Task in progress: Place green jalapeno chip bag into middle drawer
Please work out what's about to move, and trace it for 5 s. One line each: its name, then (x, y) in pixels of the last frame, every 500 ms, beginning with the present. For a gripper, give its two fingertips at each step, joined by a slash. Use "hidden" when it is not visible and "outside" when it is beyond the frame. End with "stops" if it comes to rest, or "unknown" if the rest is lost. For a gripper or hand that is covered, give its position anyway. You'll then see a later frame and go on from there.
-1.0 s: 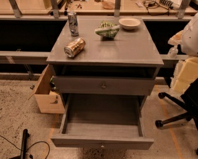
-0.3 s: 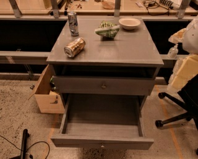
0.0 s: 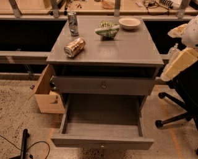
green jalapeno chip bag: (107, 30) (107, 30) (107, 30) (107, 30) (107, 30) (107, 30) (107, 30) (107, 30) (105, 30) (108, 34) (110, 41)
robot gripper with yellow fingers: (163, 78)/(169, 34) (148, 62)/(161, 29) (133, 50)/(153, 31) (130, 48)/(151, 30) (125, 42)/(145, 26) (118, 37)/(136, 24) (112, 35)/(126, 22) (108, 32)/(118, 23) (109, 29)/(111, 27) (113, 34)/(114, 31) (115, 41)/(117, 39)

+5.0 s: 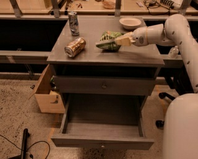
green jalapeno chip bag: (110, 41) (111, 41) (111, 40) (107, 56) (104, 73) (99, 98) (98, 113) (101, 116) (105, 120) (108, 121) (111, 121)
robot gripper with yellow fingers: (115, 41)/(117, 39) (116, 40)/(118, 38) (118, 38)/(119, 35) (113, 57)/(114, 55) (108, 77)/(110, 75) (103, 99)/(105, 96) (103, 109)/(105, 107) (105, 112)/(107, 110) (108, 116)/(109, 114) (110, 118)/(111, 115) (112, 118)/(114, 116)

